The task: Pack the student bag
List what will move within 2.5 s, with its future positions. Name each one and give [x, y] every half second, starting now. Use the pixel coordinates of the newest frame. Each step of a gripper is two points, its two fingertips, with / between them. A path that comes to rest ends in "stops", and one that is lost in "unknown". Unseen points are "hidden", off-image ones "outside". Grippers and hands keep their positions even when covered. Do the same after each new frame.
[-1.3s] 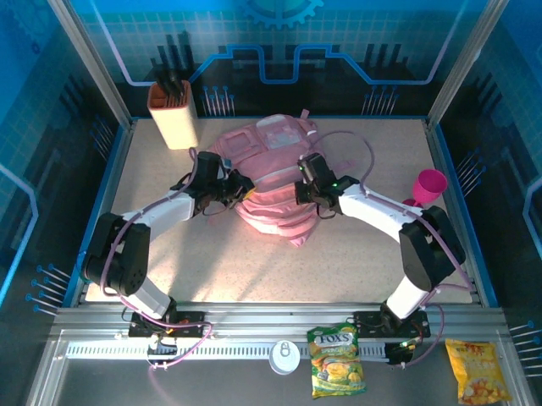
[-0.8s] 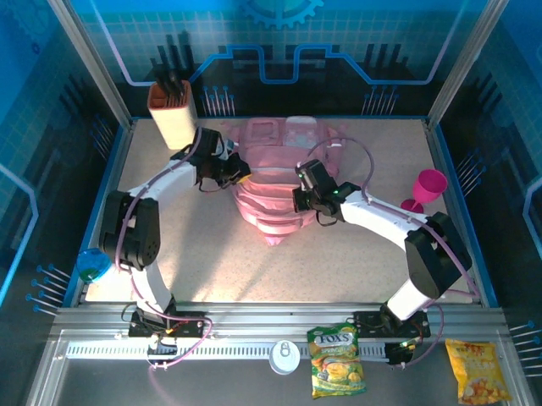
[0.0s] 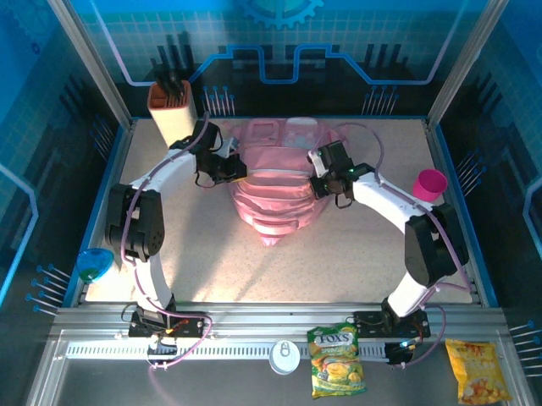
robot's left gripper: [245, 177]/[246, 176] [243, 176]/[247, 175] [207, 166]/[226, 161] [156, 201]/[186, 191] [162, 198]/[192, 192] [173, 194]/[201, 192]
robot's right gripper: [318, 184]/[319, 184] [320, 177]/[327, 176] [343, 157]/[372, 158] [359, 186]/[391, 188] [353, 195]/[383, 193] [351, 193]/[379, 190]

